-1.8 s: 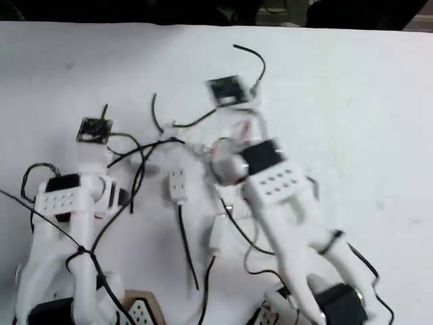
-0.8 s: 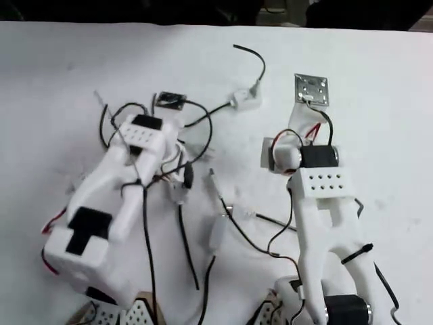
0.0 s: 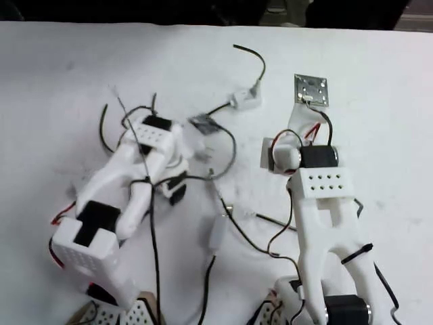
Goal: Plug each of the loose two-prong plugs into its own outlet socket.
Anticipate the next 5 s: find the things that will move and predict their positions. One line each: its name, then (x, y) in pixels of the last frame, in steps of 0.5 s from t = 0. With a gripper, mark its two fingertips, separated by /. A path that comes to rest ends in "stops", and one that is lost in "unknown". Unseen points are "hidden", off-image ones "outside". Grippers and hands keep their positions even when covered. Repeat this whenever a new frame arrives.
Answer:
white outlet socket with black cord: (164, 188) (167, 190) (171, 194) (174, 199) stops
left gripper: (173, 202)/(154, 186) (177, 198)/(159, 184) (181, 194)/(163, 181) (178, 187)/(159, 173) (157, 169)/(135, 158) (122, 181)/(106, 176) (112, 193)/(98, 189) (114, 199)/(102, 196) stops
right gripper: (279, 158)/(298, 158) (279, 158)/(298, 158) (279, 158)/(298, 159) (279, 161)/(297, 162) (276, 164)/(295, 164) (264, 176)/(283, 177) (252, 190)/(272, 192) (239, 204)/(260, 208) (238, 204)/(259, 210) (238, 203)/(258, 210) (243, 205)/(262, 213)

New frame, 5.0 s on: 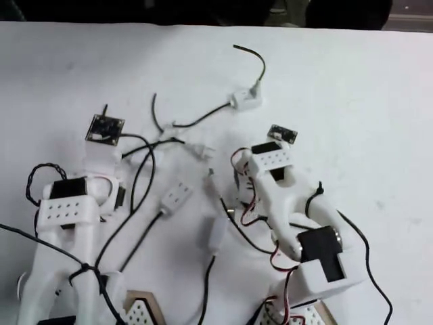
white outlet socket with black cord: (218, 235) (205, 235) stops
white two-prong plug with black cord: (215, 185) (215, 185) (215, 185) (215, 185) (215, 185) (214, 186) (214, 186) (228, 189) (242, 191) (249, 195) (244, 201)
white two-prong plug with black cord: (242, 215) (240, 217) (237, 217) (235, 218) stops
right gripper: (243, 205)/(262, 213) (248, 207)/(266, 213) (241, 215)/(259, 217) (230, 219)/(249, 215) (222, 213)/(240, 207) (215, 205)/(231, 198) (208, 196)/(223, 188) (226, 197)/(235, 188) (243, 198)/(247, 187) (256, 197)/(260, 186) (264, 194)/(273, 185)

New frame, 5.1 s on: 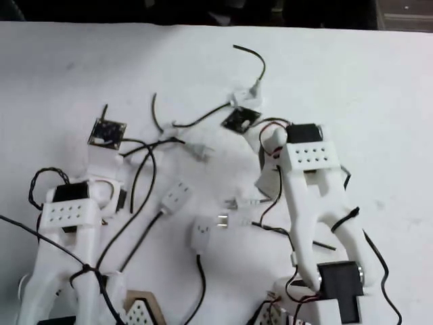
white two-prong plug with black cord: (244, 202) (244, 202) (244, 202) (256, 193) (271, 183) (280, 188) (282, 197) (282, 200) (280, 204) (279, 192) hidden
left gripper: (116, 202)/(103, 198) (116, 202)/(103, 198) (116, 202)/(103, 198) (116, 202)/(103, 198) (116, 202)/(103, 198) (116, 202)/(103, 198) (116, 202)/(103, 198) (116, 202)/(103, 198) (116, 202)/(103, 198) (117, 195)/(104, 192) (128, 187)/(115, 182)
right gripper: (266, 194)/(275, 184) (253, 198)/(265, 196) (241, 200)/(255, 204) (248, 190)/(262, 193) (263, 185)/(276, 182) (273, 190)/(286, 184) (278, 203)/(290, 197) (276, 205)/(289, 200) (273, 207)/(286, 201) (272, 193)/(284, 187) (247, 184)/(259, 177)

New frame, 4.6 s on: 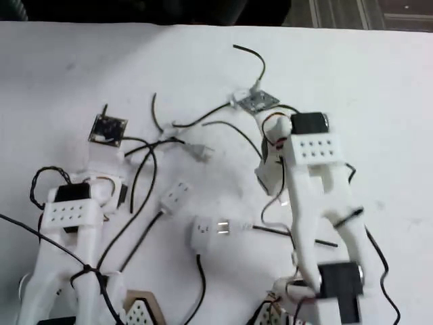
white two-prong plug with black cord: (279, 189) hidden hidden hidden hidden (208, 167) (205, 179) (184, 183) (179, 181) stops
left gripper: (117, 194)/(104, 190) (131, 185)/(118, 180) (144, 177)/(132, 170) (148, 170)/(136, 162) (111, 164)/(98, 159) (89, 169)/(76, 166) (89, 188)/(76, 188) (91, 191)/(79, 190) stops
right gripper: (271, 189)/(284, 183) (241, 183)/(252, 176) (210, 177)/(221, 169) (187, 172)/(198, 164) (198, 170)/(210, 163) (202, 172)/(215, 166) (197, 180)/(210, 173) (176, 186)/(189, 178) (171, 184)/(185, 176) stops

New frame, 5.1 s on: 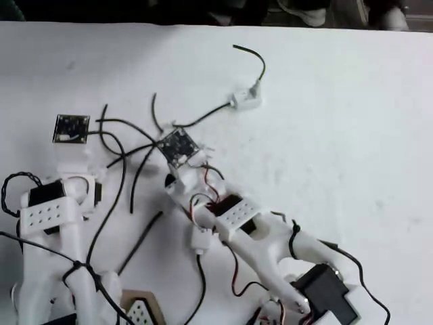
white outlet socket with black cord: (176, 197) (181, 203) (186, 209) (189, 211) stops
white two-prong plug with black cord: (179, 181) (184, 188) (190, 196) (193, 198) (197, 194) (199, 189) (199, 189) (199, 189) (197, 192) (201, 197) (203, 202)
right gripper: (170, 183)/(184, 175) (177, 190)/(190, 182) (183, 196)/(196, 188) (186, 198)/(199, 191) (191, 199)/(203, 191) (194, 201)/(207, 193) (194, 199)/(208, 191) (192, 198)/(206, 190) (189, 193)/(204, 186) (194, 198)/(207, 192) (196, 204)/(209, 197)

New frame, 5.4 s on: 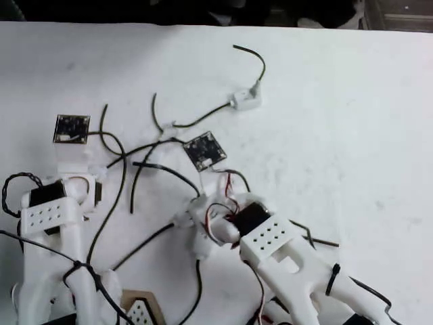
white outlet socket with black cord: (190, 215) (190, 215) (191, 216) (197, 207) (208, 163) (210, 111) (208, 104) (206, 97) stops
white two-prong plug with black cord: (204, 207) (206, 208) (208, 210) (211, 199) (219, 155) (223, 104) (216, 95) (210, 85) (207, 82) stops
left gripper: (92, 192)/(79, 191) (92, 192)/(79, 191) (92, 192)/(79, 191) (92, 192)/(79, 191) (92, 192)/(79, 191) (92, 192)/(79, 191) (92, 192)/(79, 191) (92, 192)/(79, 191) (107, 196)/(94, 193) (151, 211)/(135, 202) (194, 238)/(170, 220)
right gripper: (198, 209)/(210, 202) (199, 211)/(212, 204) (201, 213)/(214, 206) (203, 202)/(217, 195) (212, 158)/(226, 153) (217, 108)/(231, 103) (213, 100)/(229, 96) (210, 91)/(227, 89) (245, 125)/(265, 122) (290, 137)/(310, 140) (321, 140)/(340, 146)

